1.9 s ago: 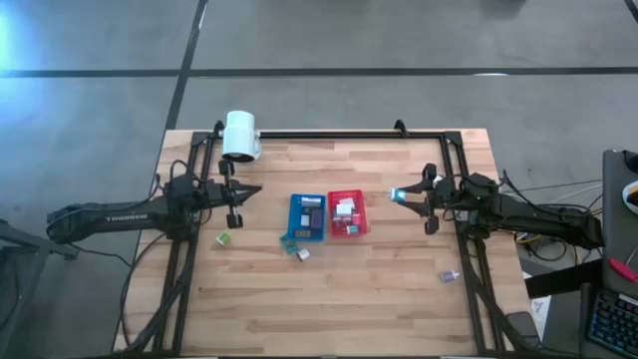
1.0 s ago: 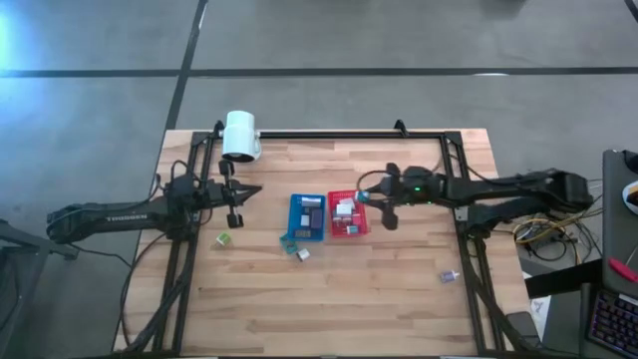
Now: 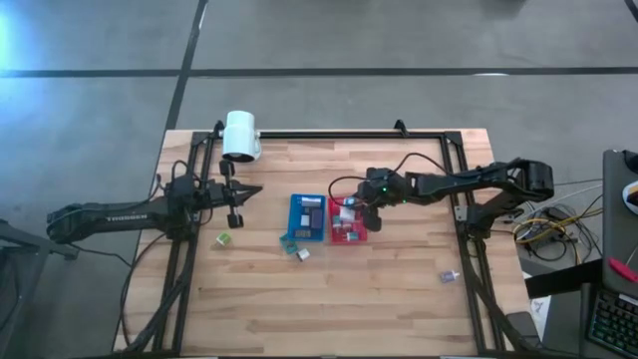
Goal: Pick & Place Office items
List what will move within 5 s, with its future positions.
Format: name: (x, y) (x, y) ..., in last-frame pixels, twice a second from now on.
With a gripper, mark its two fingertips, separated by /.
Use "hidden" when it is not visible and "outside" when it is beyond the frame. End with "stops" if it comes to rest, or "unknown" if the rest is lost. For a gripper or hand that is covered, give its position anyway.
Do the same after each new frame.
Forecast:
white and black sharpener: hidden hidden hidden hidden (439, 181) (439, 181) (439, 180) (438, 179) (405, 179) (392, 182) (399, 185)
robot's right gripper: (350, 208)/(351, 198) (352, 202)/(353, 190) (397, 186)/(403, 175) (423, 186)/(430, 177) (432, 189)/(442, 176) (435, 188)/(442, 176) (435, 188)/(441, 178) (436, 185)/(440, 179) (397, 184)/(400, 178) (393, 188)/(393, 180) (399, 192)/(399, 183)

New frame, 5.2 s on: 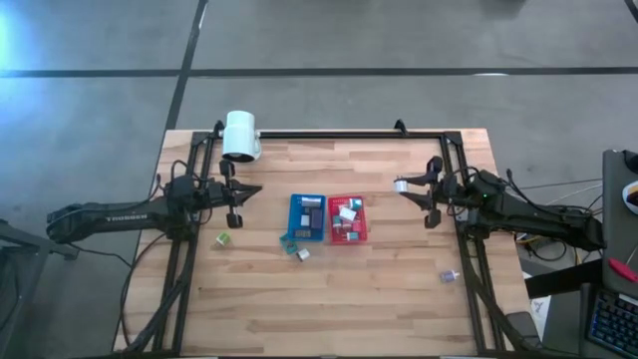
white and black sharpener: (401, 185) (393, 187) (375, 195) (352, 208) (343, 217) (341, 225) (341, 234) stops
robot's right gripper: (401, 191)/(401, 182) (395, 192)/(395, 184) (380, 198)/(381, 190) (351, 212)/(350, 204) (345, 224)/(344, 216) (345, 226)/(343, 217) (346, 230)/(343, 217) (349, 227)/(346, 216) (381, 219)/(379, 210) (400, 210)/(399, 204) (399, 205)/(398, 201)

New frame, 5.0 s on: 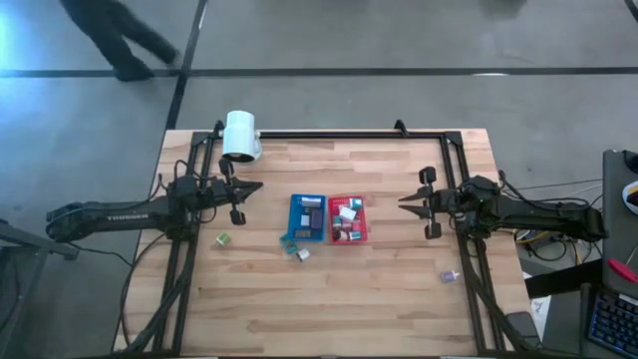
white and black sharpener: (302, 254) (302, 254) (302, 254) (302, 254) (302, 254) hidden hidden hidden hidden (302, 255) (341, 226)
robot's right gripper: (399, 205)/(398, 201) (398, 205)/(398, 202) (389, 207)/(389, 203) (357, 228)/(356, 224) (325, 252)/(323, 249) (312, 258)/(307, 251) (306, 263)/(298, 253) (309, 258)/(302, 248) (307, 259)/(302, 254) (306, 259)/(302, 253) (335, 225)/(332, 217)

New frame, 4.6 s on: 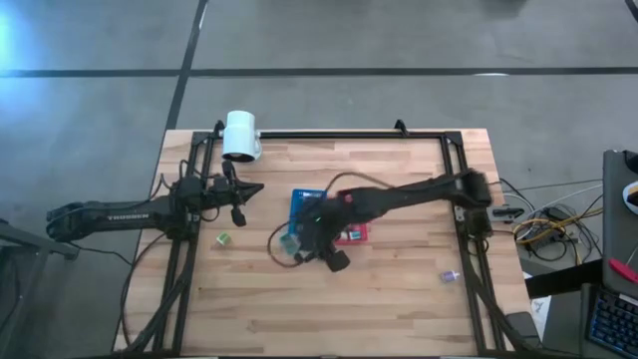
white and black sharpener: (302, 255) (351, 219) (388, 200) (403, 196) (403, 191) (402, 192) (401, 192) (397, 191) (376, 195) (355, 198) (349, 203)
robot's right gripper: (306, 259)/(301, 253) (349, 219)/(346, 210) (387, 207)/(387, 199) (400, 201)/(401, 193) (400, 197)/(401, 190) (399, 197)/(400, 190) (399, 198)/(400, 190) (397, 197)/(398, 189) (379, 197)/(380, 190) (355, 203)/(356, 196) (341, 214)/(341, 206)

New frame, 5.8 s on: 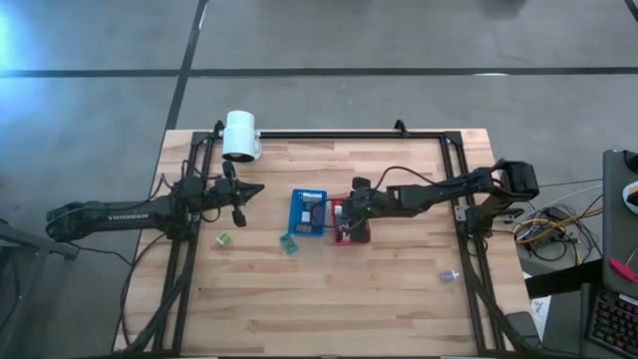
robot's left gripper: (264, 187)/(265, 187) (264, 187)/(265, 188) (264, 187)/(265, 188) (264, 187)/(265, 188) (265, 187)/(265, 188) (264, 187)/(265, 188) (264, 188)/(265, 188) (277, 206)/(277, 206) (287, 224)/(287, 232) (281, 227)/(283, 250) (284, 228)/(291, 250)
robot's right gripper: (340, 217)/(340, 206) (341, 213)/(341, 202) (361, 206)/(361, 198) (403, 200)/(403, 197) (412, 202)/(412, 199) (411, 205)/(411, 203) (408, 202)/(408, 200) (410, 195)/(410, 193) stops

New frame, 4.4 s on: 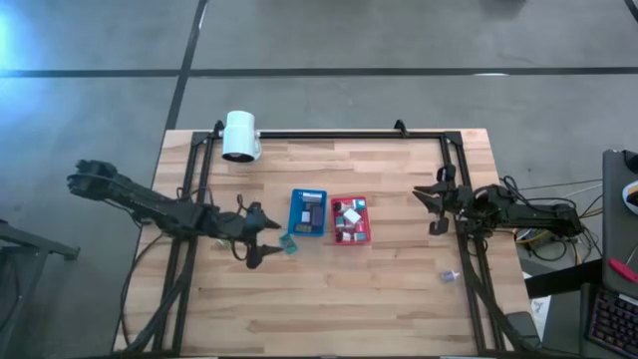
small teal box: (289, 243) (289, 243) (289, 243) (289, 243) (289, 243) (284, 245) (271, 244) (256, 226) (241, 207) (242, 204) (246, 205)
robot's left gripper: (282, 228)/(283, 250) (283, 227)/(289, 249) (286, 227)/(295, 248) (285, 232)/(295, 253) (285, 232)/(294, 253) (284, 237)/(289, 254) (275, 239)/(277, 257) (271, 209)/(269, 231) (244, 194)/(243, 217) (238, 190)/(241, 213) (245, 195)/(246, 217)

